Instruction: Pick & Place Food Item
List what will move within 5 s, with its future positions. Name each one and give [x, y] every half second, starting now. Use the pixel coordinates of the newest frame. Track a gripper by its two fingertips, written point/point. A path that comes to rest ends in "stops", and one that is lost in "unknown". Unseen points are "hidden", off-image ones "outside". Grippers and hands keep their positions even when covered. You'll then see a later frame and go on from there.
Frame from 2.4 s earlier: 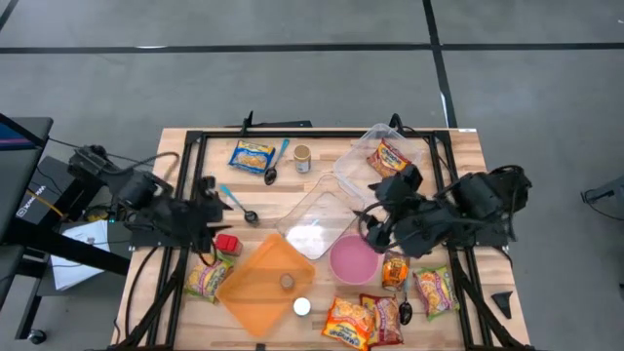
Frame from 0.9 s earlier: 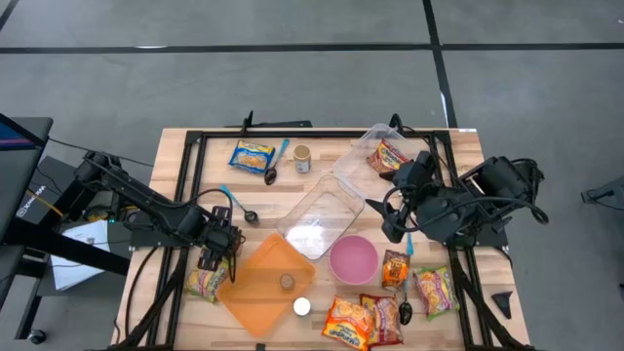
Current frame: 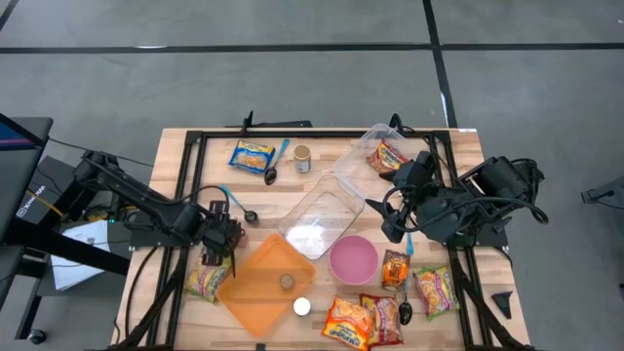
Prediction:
small red-lidded box: [233, 240] [243, 223] [245, 234] [253, 243] [263, 248] [273, 254] stops
robot's left gripper: [230, 227]/[229, 241] [234, 213]/[238, 226] [231, 229]/[239, 238] [252, 255]/[260, 262] [263, 261]/[273, 267] [265, 250]/[276, 257] [262, 245]/[272, 253] stops
robot's right gripper: [366, 198]/[379, 175] [366, 198]/[379, 175] [366, 199]/[379, 175] [367, 200]/[379, 174] [370, 199]/[380, 172] [375, 196]/[384, 168] stops

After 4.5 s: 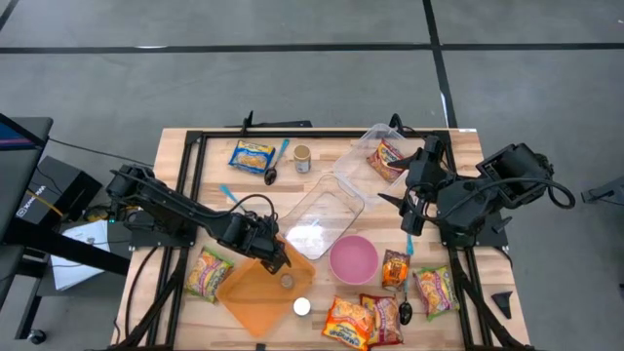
green snack bag: [208, 275] [208, 275] [208, 275] [208, 275] [208, 275] [208, 275] [208, 275] [208, 276] [212, 270] [220, 259] [227, 247]
robot's left gripper: [262, 244]/[273, 255] [263, 244]/[275, 255] [263, 232]/[273, 243] [254, 218]/[258, 232] [250, 214]/[251, 230] [234, 234]/[231, 251] [220, 237]/[219, 249] [220, 251]/[219, 259] [218, 253]/[218, 261] [226, 241]/[226, 241] [232, 220]/[233, 220]

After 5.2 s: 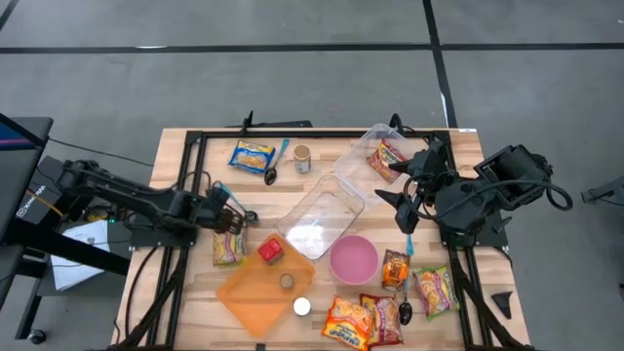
green snack bag: [230, 243] [230, 243] [230, 243] [231, 243] [234, 239] [238, 236] [238, 236] [242, 235] [246, 227] [250, 220] [254, 206]
robot's left gripper: [233, 214]/[235, 214] [243, 222]/[246, 227] [222, 243]/[227, 246] [218, 245]/[222, 245] [229, 243]/[231, 243] [232, 245]/[233, 245] [227, 243]/[229, 242] [234, 243]/[240, 242] [234, 237]/[239, 236] [243, 226]/[243, 226] [253, 207]/[253, 207]
robot's right gripper: [375, 189]/[389, 166] [375, 187]/[388, 164] [375, 187]/[388, 164] [371, 190]/[385, 167] [370, 191]/[384, 168] [370, 192]/[383, 168] [370, 192]/[383, 167] [370, 192]/[383, 167] [370, 192]/[383, 167] [370, 191]/[383, 166] [367, 174]/[383, 155]

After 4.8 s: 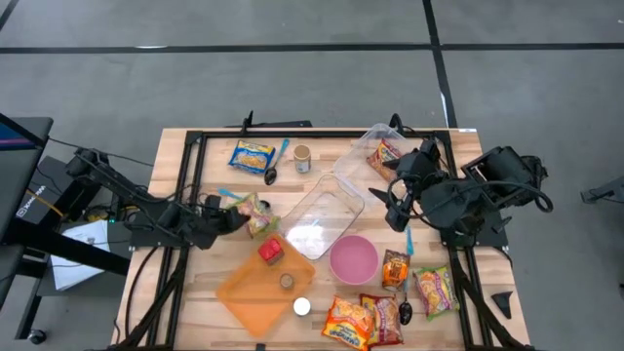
green snack bag: [253, 215] [257, 191] [266, 198] [265, 198] [261, 194] [258, 192] [258, 191] [259, 193] [259, 195] [271, 184] [347, 175]
robot's left gripper: [250, 216]/[250, 216] [252, 195]/[252, 195] [257, 208]/[257, 208] [257, 207]/[257, 207] [254, 206]/[254, 206] [250, 202]/[250, 202] [250, 202]/[250, 202] [251, 203]/[251, 203] [253, 206]/[253, 206] [258, 224]/[254, 231] [258, 229]/[253, 237]
robot's right gripper: [369, 186]/[383, 162] [356, 166]/[373, 152] [298, 177]/[311, 164] [278, 188]/[290, 176] [274, 185]/[286, 175] [273, 185]/[283, 176] [270, 187]/[279, 178] [263, 193]/[271, 185] [265, 191]/[270, 186] [280, 181]/[285, 175] [347, 173]/[352, 165]

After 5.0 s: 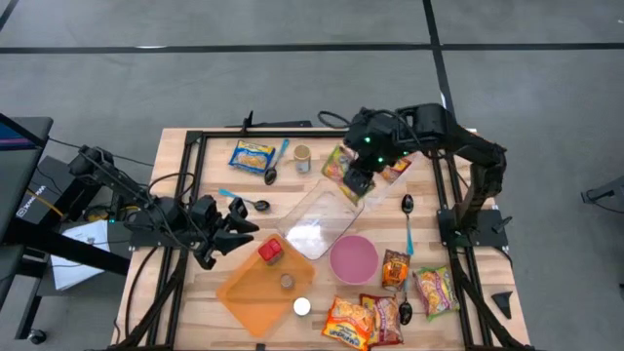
green snack bag: [347, 175] [363, 168] [378, 162] [382, 160] [382, 164] [383, 167] stops
robot's right gripper: [347, 173]/[352, 165] [375, 156]/[381, 149] [380, 164]/[385, 157] [373, 154]/[377, 148] [373, 165]/[378, 159] [376, 167]/[380, 161] [377, 165]/[382, 159] [378, 163]/[384, 154] [385, 164]/[393, 153] [379, 146]/[388, 133] [376, 163]/[385, 152]

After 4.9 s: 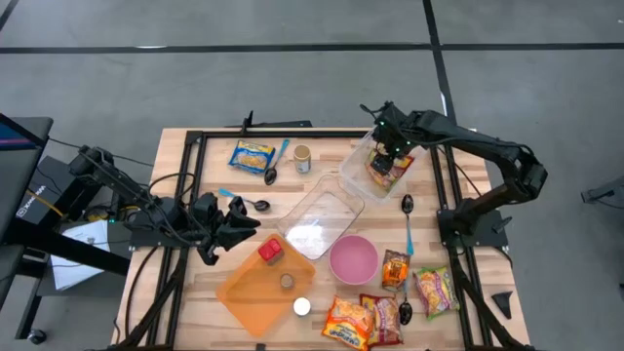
robot's left gripper: [259, 224]/[256, 231] [259, 225]/[255, 232] [259, 225]/[255, 232] [259, 225]/[255, 232] [259, 225]/[255, 232] [259, 225]/[255, 232] [259, 225]/[255, 232] [258, 220]/[254, 228] [257, 209]/[254, 217] stops
robot's right gripper: [378, 162]/[387, 152] [374, 174]/[383, 163] [383, 163]/[393, 152] [373, 166]/[383, 156] [375, 179]/[385, 170] [385, 176]/[395, 166] [385, 164]/[396, 154] [391, 176]/[399, 166] [397, 201]/[404, 190] [407, 207]/[421, 202] [401, 231]/[418, 226]

